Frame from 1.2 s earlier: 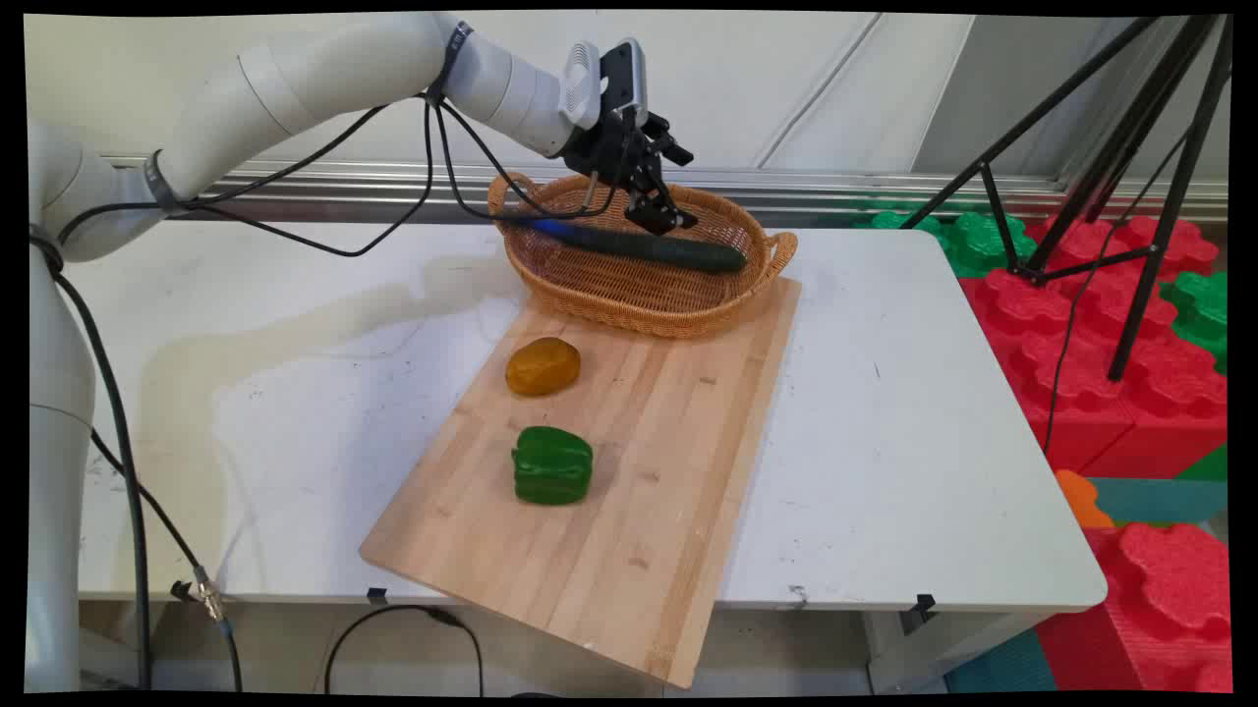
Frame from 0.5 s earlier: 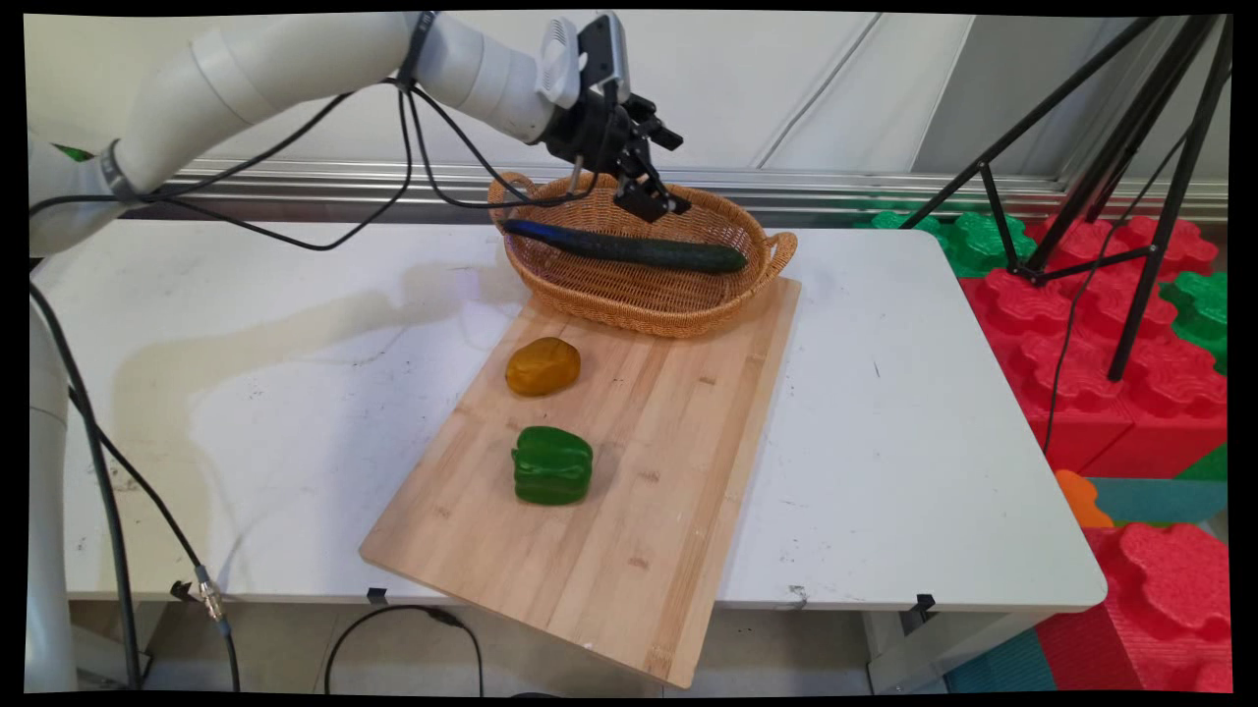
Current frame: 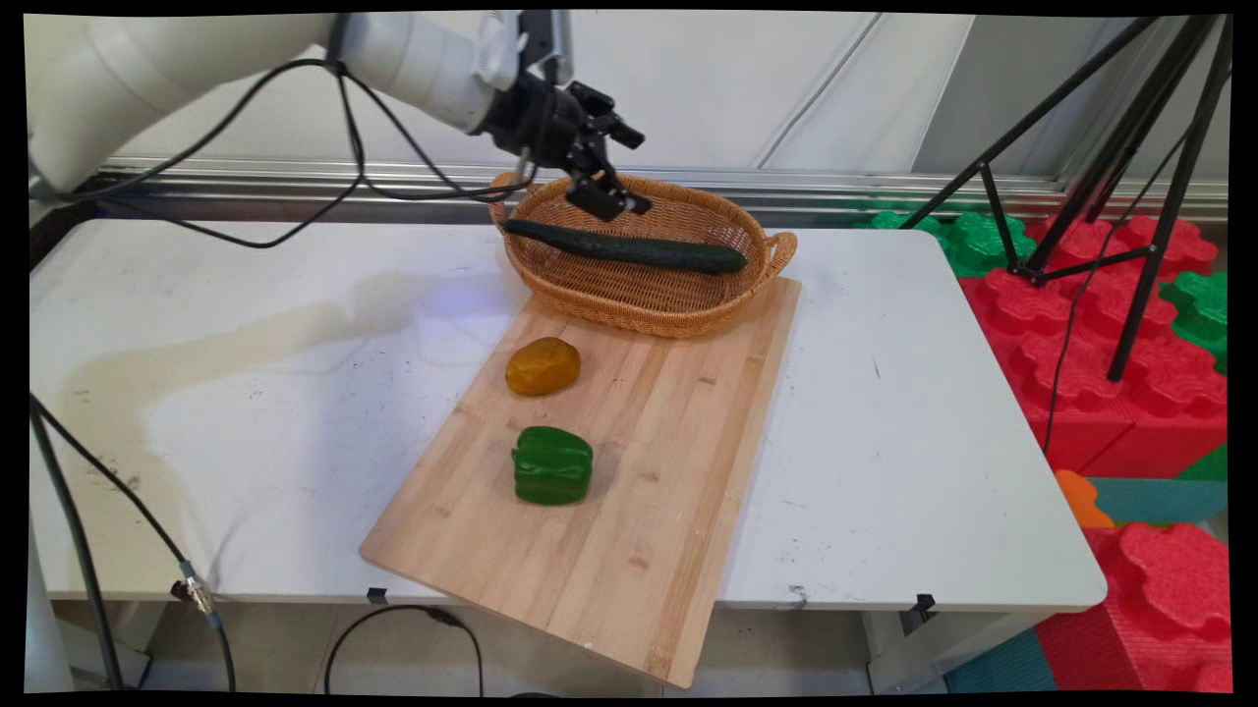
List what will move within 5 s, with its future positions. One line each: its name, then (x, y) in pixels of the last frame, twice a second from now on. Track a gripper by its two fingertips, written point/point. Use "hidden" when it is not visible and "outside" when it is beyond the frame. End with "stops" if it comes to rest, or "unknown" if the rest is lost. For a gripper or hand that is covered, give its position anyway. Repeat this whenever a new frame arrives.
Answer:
yellow-brown potato: (543, 367) (543, 367) (543, 367) (543, 367) (543, 367) (543, 367) (543, 365) (544, 363) (542, 359) (528, 348) (521, 302)
black robot gripper: (647, 206)/(641, 139) (593, 246)/(589, 180) (540, 285)/(538, 221) (490, 324)/(489, 262) (493, 359)/(489, 300) (518, 383)/(508, 328) (531, 383)/(519, 335) (541, 381)/(529, 340) (546, 376)/(534, 341) (532, 366)/(520, 331) (526, 322)/(513, 286)

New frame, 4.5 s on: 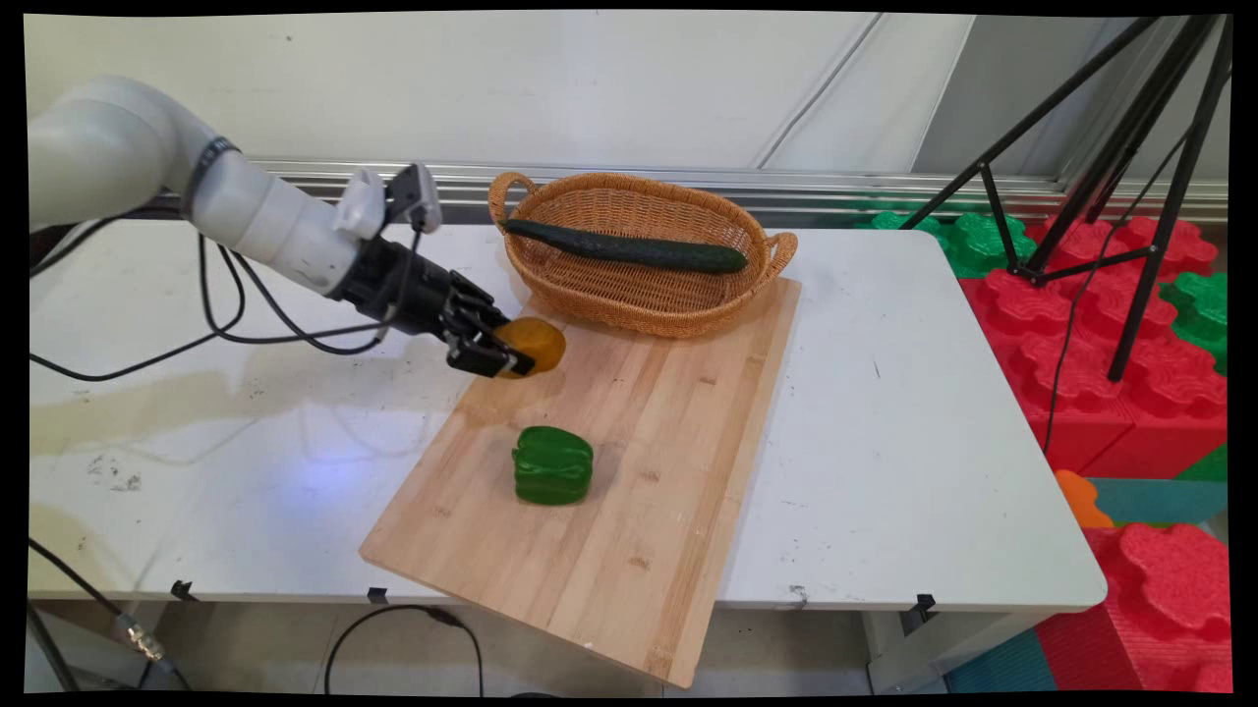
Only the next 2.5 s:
yellow-brown potato: (527, 348) (520, 298) (528, 242) (549, 209) (585, 221) (605, 234)
black robot gripper: (531, 365)/(519, 330) (526, 319)/(512, 282) (534, 261)/(518, 226) (556, 226)/(540, 193) (593, 237)/(576, 205) (613, 249)/(596, 218)

